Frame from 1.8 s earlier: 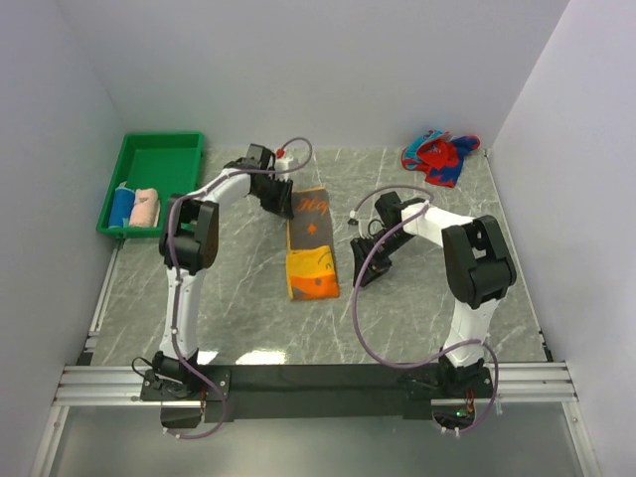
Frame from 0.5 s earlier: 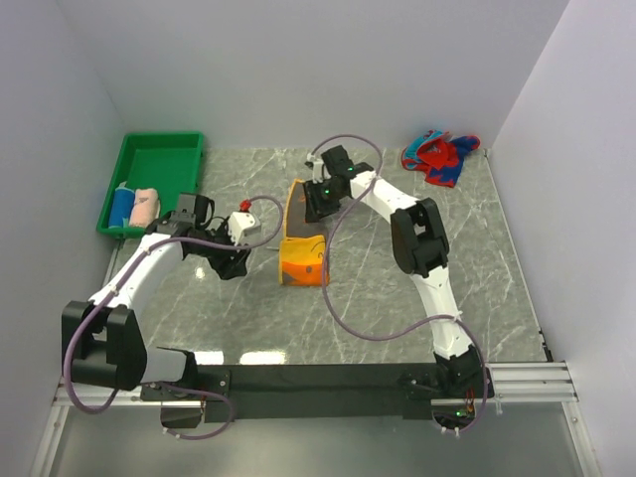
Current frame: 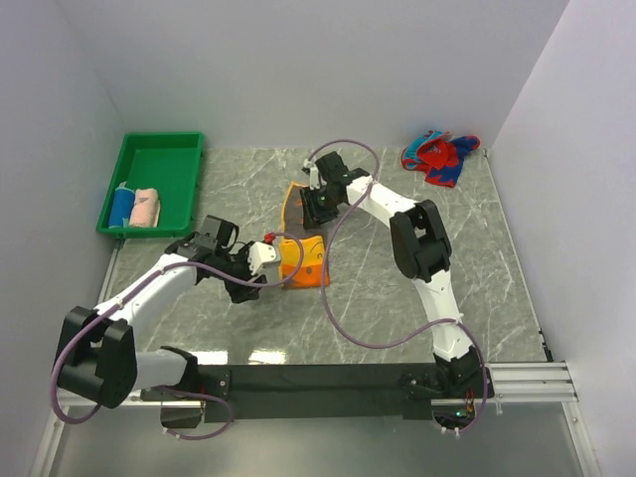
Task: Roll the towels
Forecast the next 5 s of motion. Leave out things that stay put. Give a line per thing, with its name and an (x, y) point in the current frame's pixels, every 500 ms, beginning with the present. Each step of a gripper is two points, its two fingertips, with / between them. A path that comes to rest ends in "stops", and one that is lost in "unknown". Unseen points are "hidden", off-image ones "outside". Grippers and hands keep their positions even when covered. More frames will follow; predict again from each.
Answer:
grey and orange towel: (305, 236) (311, 236) (309, 240) (300, 252) (294, 263) (293, 264) (293, 264) (293, 262) (293, 257) (294, 255) (294, 251)
robot's left gripper: (254, 276)/(259, 297) (284, 273)/(286, 295) (292, 283)/(292, 287) (276, 308)/(276, 308) (274, 317)/(274, 318) (275, 310)/(274, 324) (275, 317)/(274, 320) (280, 309)/(280, 309) (279, 288)/(279, 288) (280, 284)/(280, 284) (282, 274)/(282, 274)
robot's right gripper: (306, 227)/(315, 225) (321, 222)/(330, 220) (321, 214)/(329, 212) (305, 229)/(311, 226) (309, 233)/(315, 231) (292, 273)/(294, 273) (295, 285)/(296, 285) (295, 287)/(296, 287) (295, 287)/(300, 285) (313, 266)/(323, 263) (332, 254)/(334, 254)

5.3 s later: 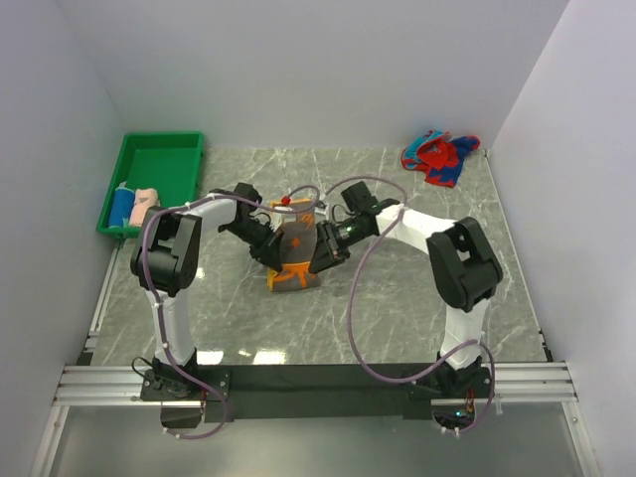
grey and orange towel: (294, 246) (292, 246) (292, 245) (291, 244) (291, 244) (291, 242) (288, 244) (283, 250) (272, 253) (265, 258) (265, 267)
robot's left gripper: (282, 270)/(282, 270) (273, 266)/(276, 270) (263, 265)/(268, 286) (281, 271)/(280, 295) (286, 280)/(286, 283) (287, 279)/(286, 280) (289, 279)/(289, 279) (284, 288)/(285, 288) (273, 292)/(273, 291) (245, 263)/(248, 264) (202, 246)/(209, 251)
robot's right gripper: (308, 271)/(311, 272) (304, 284)/(307, 284) (302, 285)/(304, 285) (300, 284)/(302, 285) (300, 281)/(303, 282) (368, 207)/(379, 207) (335, 273)/(341, 255) (294, 290)/(296, 273) (282, 297)/(282, 290) (273, 302)/(273, 302) (268, 308)/(268, 308)

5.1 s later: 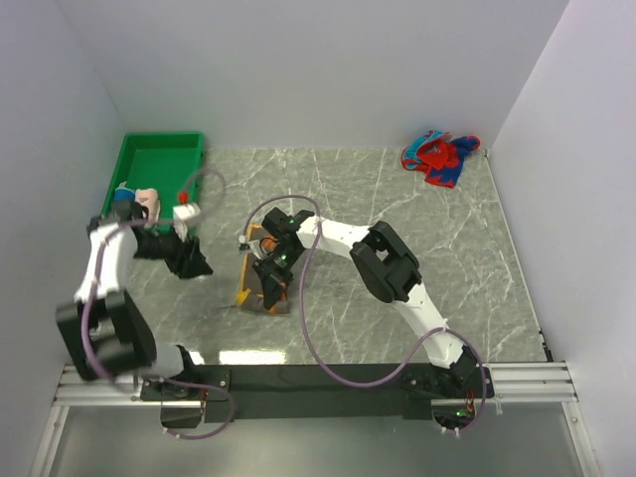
grey and orange towel: (265, 269) (265, 269) (265, 268) (258, 263) (256, 262) (255, 263) (252, 263) (254, 273) (258, 282) stops
robot's left gripper: (205, 259)/(213, 270) (251, 293)/(249, 316) (256, 303)/(256, 304) (251, 297)/(251, 297) (251, 293)/(251, 293) (251, 293)/(251, 293) (249, 294)/(249, 294) (239, 277)/(241, 281) (202, 245)/(208, 254) (234, 291)/(235, 311) (251, 301)/(250, 319)
robot's right gripper: (267, 309)/(267, 309) (267, 306)/(267, 306) (269, 304)/(269, 304) (315, 241)/(321, 240) (310, 252)/(314, 245) (265, 306)/(267, 282) (262, 297)/(262, 294) (262, 298)/(262, 296) (264, 315)/(265, 314) (264, 312)/(264, 312) (265, 307)/(266, 307)

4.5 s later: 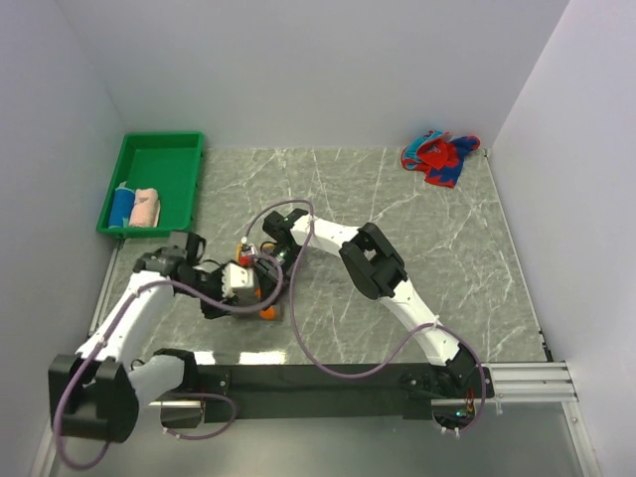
grey and orange towel: (258, 282) (258, 281) (259, 279) (259, 278) (259, 278) (259, 279) (259, 280) (278, 294) stops
robot's left gripper: (237, 292)/(237, 312) (251, 302)/(250, 317) (253, 303)/(253, 304) (254, 298)/(254, 298) (254, 298)/(254, 298) (252, 298)/(252, 299) (225, 247)/(228, 252) (210, 246)/(216, 259) (259, 294)/(257, 315) (272, 306)/(271, 314) (272, 307)/(272, 307)
robot's right gripper: (264, 311)/(264, 311) (266, 306)/(266, 306) (293, 263)/(300, 263) (324, 248)/(328, 243) (266, 303)/(268, 277) (261, 300)/(261, 300) (266, 303)/(266, 303) (286, 311)/(286, 311) (281, 311)/(282, 311) (281, 310)/(282, 310) (298, 281)/(306, 281)

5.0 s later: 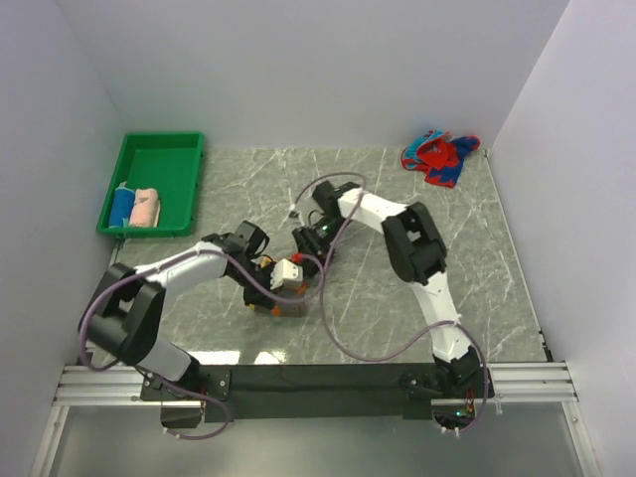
robot's left gripper: (272, 307)/(272, 307) (269, 295)/(269, 295) (267, 291)/(267, 291) (266, 289)/(266, 289) (250, 259)/(253, 262) (204, 231)/(211, 242) (255, 282)/(254, 305) (269, 290)/(268, 299) (272, 297)/(272, 297) (275, 287)/(275, 287) (275, 288)/(276, 288)
robot's right gripper: (300, 277)/(309, 276) (338, 248)/(347, 242) (288, 291)/(293, 274) (272, 298)/(273, 292) (274, 290)/(274, 290) (276, 295)/(276, 295) (275, 295)/(275, 295) (276, 294)/(276, 294) (300, 278)/(308, 272) (353, 259)/(363, 247) (293, 294)/(296, 275)

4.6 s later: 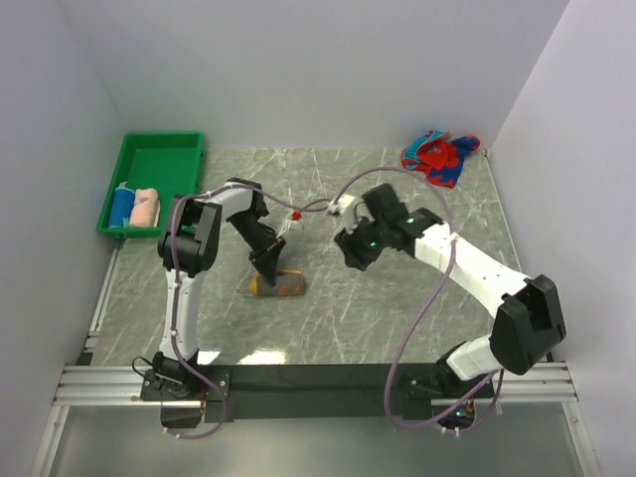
grey and orange towel: (277, 284) (275, 286) (274, 287) (274, 287) (275, 286) (273, 289) (272, 290) (272, 288) (275, 285) (273, 274) (201, 200)
robot's left gripper: (275, 285)/(276, 285) (275, 288)/(276, 288) (271, 287)/(272, 287) (230, 241)/(234, 245) (182, 198)/(205, 227) (243, 279)/(246, 309) (263, 280)/(262, 306) (271, 279)/(268, 296) (271, 285)/(269, 295) (271, 283)/(271, 293) (205, 207)/(213, 210)
robot's right gripper: (345, 265)/(355, 251) (288, 298)/(289, 279) (282, 287)/(282, 287) (284, 290)/(284, 290) (284, 286)/(284, 286) (281, 289)/(281, 289) (279, 294)/(279, 294) (280, 292)/(280, 292) (297, 280)/(304, 277) (345, 250)/(360, 246) (354, 254)/(370, 251)

